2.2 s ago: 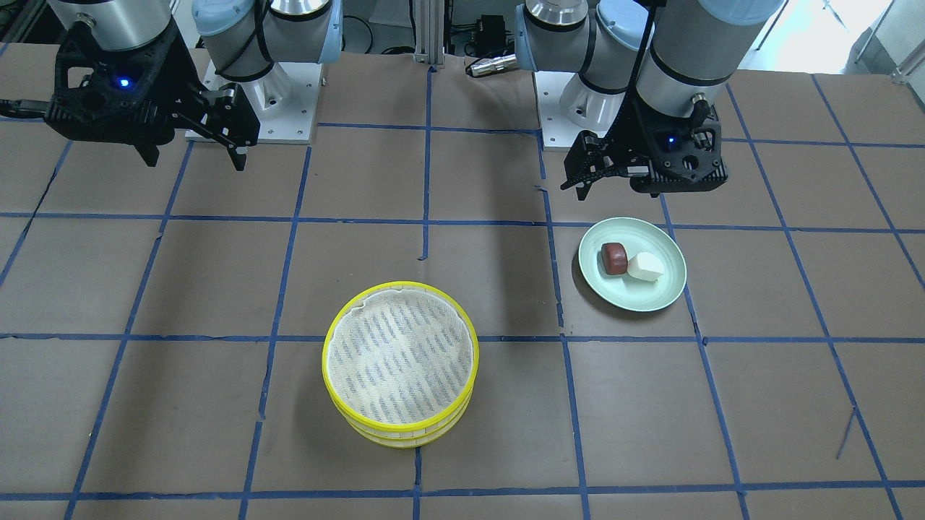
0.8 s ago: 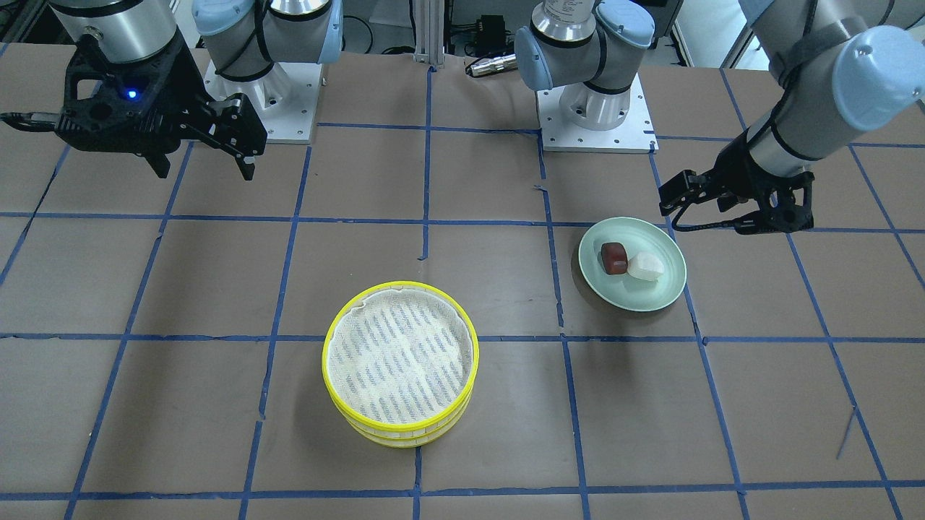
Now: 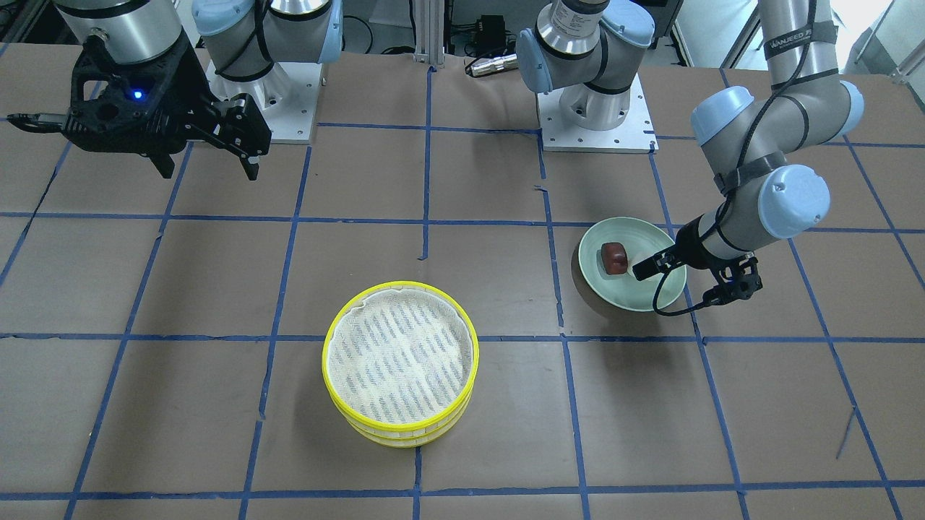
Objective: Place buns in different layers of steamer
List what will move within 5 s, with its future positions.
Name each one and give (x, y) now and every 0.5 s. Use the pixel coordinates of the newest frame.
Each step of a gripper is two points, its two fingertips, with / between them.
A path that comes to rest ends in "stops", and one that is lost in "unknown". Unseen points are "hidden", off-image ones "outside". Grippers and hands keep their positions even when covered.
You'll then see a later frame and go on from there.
white bun: (646, 266) (646, 266) (646, 266) (646, 266) (648, 266) (657, 265) (666, 266) (642, 266) (585, 275) (525, 286) (470, 317)
yellow-rimmed steamer layer: (400, 358) (400, 358) (400, 358) (400, 358) (400, 358) (400, 358) (405, 360) (324, 339) (262, 331) (202, 324) (169, 321)
robot's left gripper: (676, 257)/(637, 274) (671, 258)/(635, 277) (663, 258)/(632, 276) (649, 265)/(638, 271) (653, 270)/(652, 270) (668, 264)/(667, 264) (678, 266)/(677, 266) (655, 264)/(654, 264) (596, 265)/(595, 265) (514, 268)/(513, 268) (455, 309)/(454, 309)
robot's right gripper: (251, 175)/(174, 173) (253, 179)/(175, 176) (319, 263)/(247, 261) (361, 332)/(298, 331) (364, 353)/(304, 352) (342, 358)/(321, 357) (329, 354)/(324, 354) (258, 333)/(252, 333) (104, 316)/(98, 316) (86, 315)/(79, 315) (89, 316)/(83, 315)

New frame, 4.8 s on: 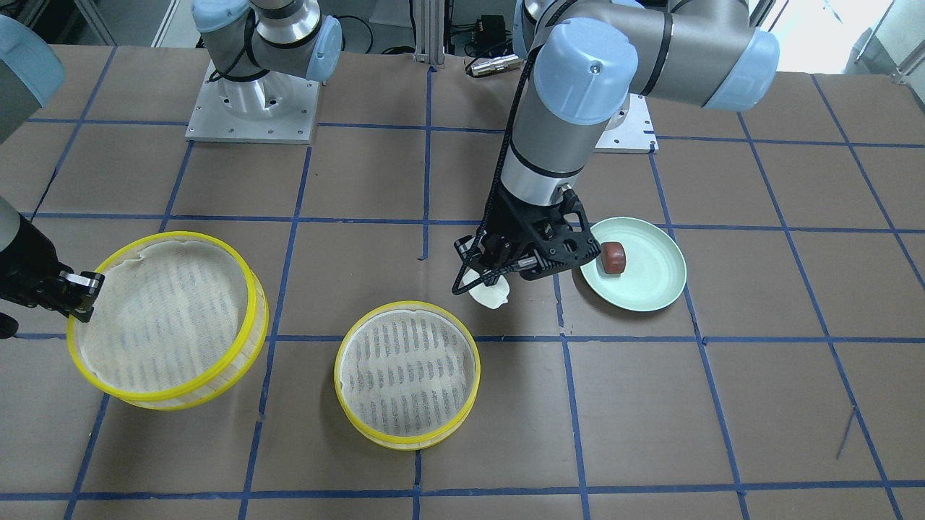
white bun: (490, 292) (442, 351) (431, 344) (424, 329) hidden hidden hidden hidden hidden hidden hidden
yellow-rimmed steamer layer: (168, 321) (170, 321) (181, 323) (192, 326) (305, 337) (360, 345) (380, 351) (399, 357) stops
robot's left gripper: (475, 292)/(474, 292) (436, 338)/(435, 338) (435, 358)/(416, 362) (517, 328)/(458, 335) (610, 284)/(555, 289) (630, 248)/(579, 254) (642, 240)/(592, 246) (654, 242)/(607, 251) (634, 249)/(588, 255) (635, 249)/(589, 254) (641, 248)/(596, 254)
robot's right gripper: (88, 316)/(82, 315) (91, 316)/(84, 316) (92, 316)/(86, 315) (113, 315)/(107, 314) (229, 315)/(224, 314) (318, 332)/(313, 331) (329, 344)/(324, 343) (336, 343)/(331, 341) (336, 343)/(331, 342) (335, 342)/(330, 340) (314, 327)/(269, 318)

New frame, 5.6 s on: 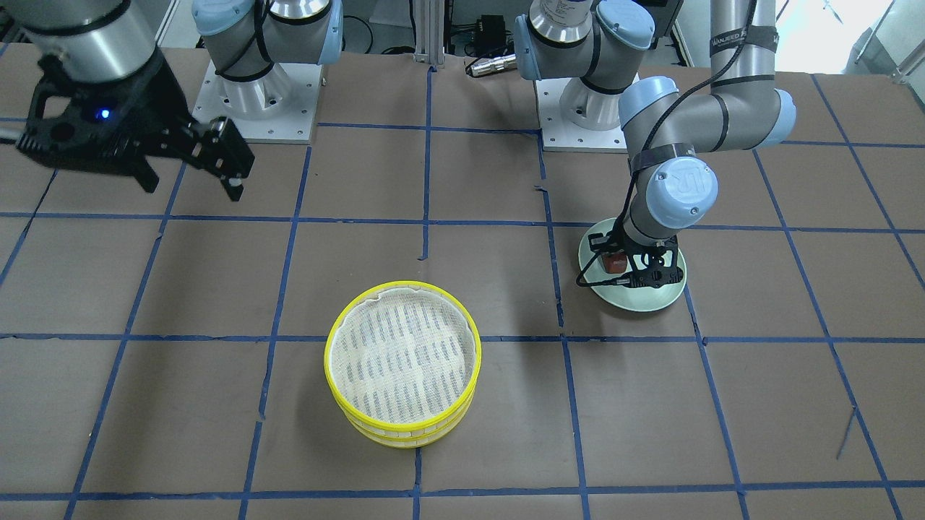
brown bun: (614, 259) (617, 264) (618, 275) (619, 286) (542, 324) (466, 362) (389, 399) stops
robot's left gripper: (629, 248)/(604, 252) (621, 257)/(620, 257) (643, 266)/(642, 267) (620, 273)/(620, 273) (490, 287)/(489, 287) (427, 339)/(418, 338) (473, 319)/(420, 316) (633, 233)/(564, 224) (700, 214)/(635, 204) (684, 213)/(620, 204) (662, 204)/(595, 201)
robot's right gripper: (237, 199)/(161, 191) (278, 162)/(205, 160) (230, 162)/(153, 158) (226, 167)/(149, 161) (227, 169)/(150, 165) (227, 166)/(149, 162) (228, 166)/(151, 162) (229, 166)/(151, 161) (233, 165)/(156, 161) stops

